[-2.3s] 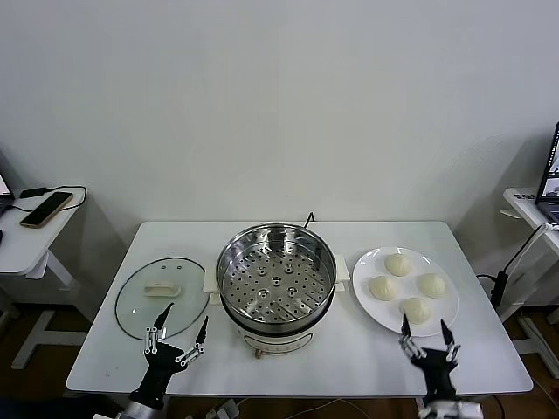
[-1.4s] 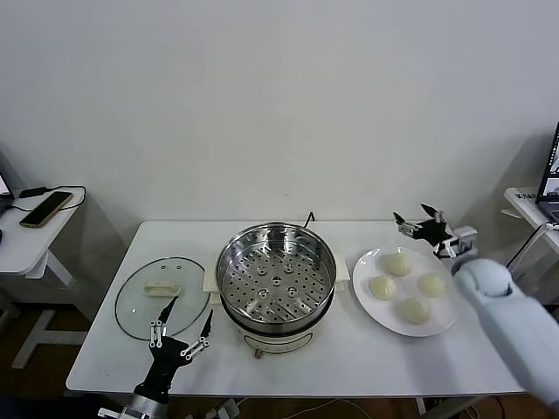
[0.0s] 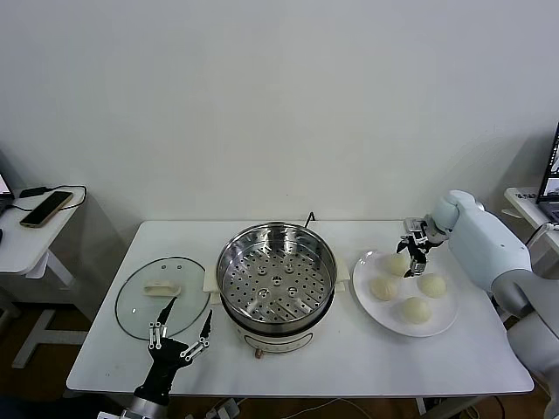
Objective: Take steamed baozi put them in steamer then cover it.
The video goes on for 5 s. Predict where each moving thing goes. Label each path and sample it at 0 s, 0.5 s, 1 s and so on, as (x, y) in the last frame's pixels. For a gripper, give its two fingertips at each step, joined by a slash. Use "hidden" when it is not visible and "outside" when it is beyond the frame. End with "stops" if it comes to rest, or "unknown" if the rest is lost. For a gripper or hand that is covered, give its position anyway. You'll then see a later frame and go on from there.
white baozi: (397, 264) (396, 260) (375, 236) (336, 217) (310, 232) (285, 247) (274, 253) stops
robot's left gripper: (174, 297)/(211, 310) (173, 295)/(211, 308) (173, 292)/(212, 305) (170, 292)/(209, 304) (167, 291)/(206, 303) stops
robot's right gripper: (402, 251)/(409, 276) (400, 250)/(406, 270) (369, 212)/(382, 231) (304, 211)/(326, 223) (272, 237)/(296, 243) (266, 249)/(291, 252) (268, 236)/(299, 246) (338, 210)/(357, 237) (375, 250)/(387, 277) (382, 271)/(391, 298) (382, 277)/(388, 300)

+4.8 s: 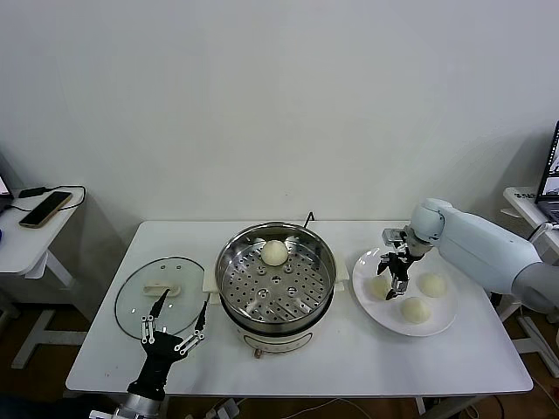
white baozi: (383, 287) (380, 276) (361, 254) (308, 242) (263, 266) (248, 277) stops
robot's right gripper: (382, 274)/(390, 299) (382, 273)/(388, 294) (358, 232)/(366, 252) (294, 239)/(304, 260) (258, 259)/(267, 280) (246, 267)/(254, 288) (249, 255)/(260, 284) (321, 226)/(334, 256) (398, 261)/(413, 290) (412, 286)/(426, 316) (413, 294)/(425, 322)

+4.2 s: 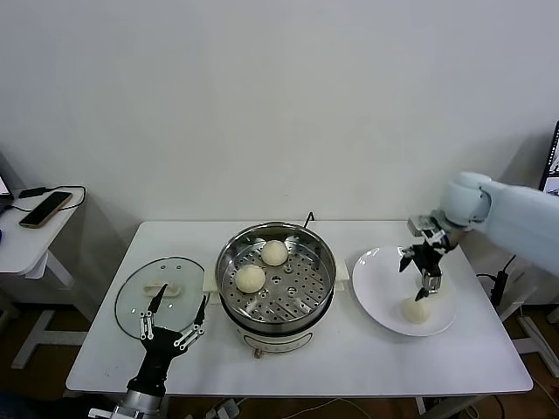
white baozi: (416, 310) (416, 310) (416, 310) (378, 278) (341, 245) (304, 259) (282, 290) (278, 303) stops
robot's right gripper: (407, 275)/(422, 305) (412, 291)/(426, 320) (414, 296)/(424, 321) (408, 282)/(418, 304) (341, 224)/(362, 243) (280, 261)/(308, 267) (270, 299)/(299, 296) (264, 307)/(300, 300) (280, 254)/(316, 264) (381, 213)/(399, 241) (435, 247)/(444, 275)

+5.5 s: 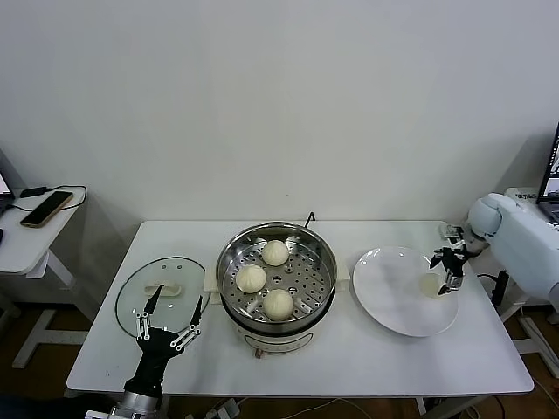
white baozi: (431, 285) (431, 285) (436, 277) (395, 239) (330, 242) (307, 261) (307, 267) (307, 273) stops
robot's left gripper: (160, 285)/(201, 296) (160, 286)/(201, 297) (161, 283)/(202, 295) (163, 283)/(204, 294) (163, 282)/(204, 294) (159, 282)/(201, 293) (158, 282)/(199, 293) (157, 282)/(198, 293) (156, 280)/(198, 290) (159, 273)/(201, 285) (156, 262)/(195, 277)
robot's right gripper: (436, 268)/(444, 294) (434, 273)/(441, 296) (438, 263)/(445, 284) (387, 222)/(397, 243) (326, 233)/(338, 255) (305, 251)/(317, 272) (303, 258)/(315, 278) (303, 257)/(319, 282) (283, 239)/(300, 268) (280, 143)/(272, 180) (394, 138)/(358, 151)

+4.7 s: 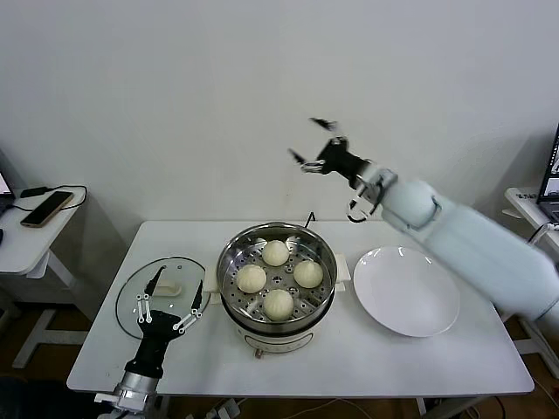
glass lid with white handle: (162, 298) (162, 298) (162, 298) (163, 298) (163, 297) (163, 297) (163, 296) (161, 293) (157, 286) (145, 265) (192, 251)
robot's left gripper: (160, 268)/(202, 281) (154, 267)/(186, 283) (145, 277)/(158, 296) (153, 272)/(158, 291) (155, 267)/(158, 285) (158, 263)/(163, 281) (165, 260)/(169, 276) (166, 265)/(167, 270) (164, 263)/(165, 266) (146, 235)/(148, 238) (187, 214)/(190, 217)
robot's right gripper: (324, 115)/(298, 145) (427, 173)/(389, 178) (457, 242)/(420, 238) (471, 270)/(433, 264) (475, 278)/(436, 271) (479, 280)/(440, 273) (479, 281)/(439, 274) stops

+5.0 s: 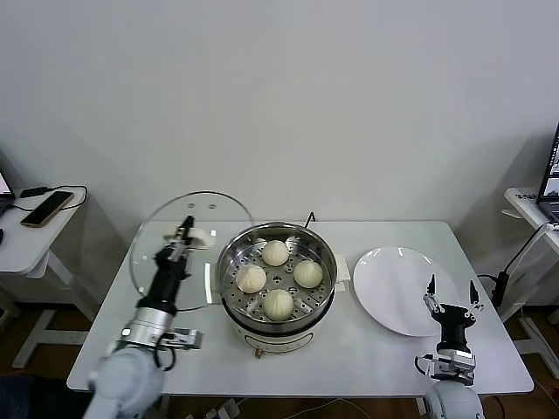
glass lid with white handle: (192, 251) (258, 265) (276, 269) stops
robot's left gripper: (187, 214)/(190, 217) (255, 227)/(257, 230) (279, 231)/(280, 235) (283, 234)/(283, 238) (282, 235)/(282, 238) (281, 236)/(281, 240) (277, 232)/(278, 247) (270, 234)/(276, 260) (245, 217)/(263, 245) (194, 201)/(226, 219) (155, 221)/(191, 230)
robot's right gripper: (474, 282)/(435, 275) (477, 287)/(439, 280) (476, 290)/(438, 282) (475, 290)/(437, 283) (475, 290)/(437, 283) (475, 290)/(437, 283) (474, 291)/(436, 284) (473, 287)/(435, 281) (473, 288)/(435, 282) (462, 287)/(425, 282) (449, 291)/(413, 287)

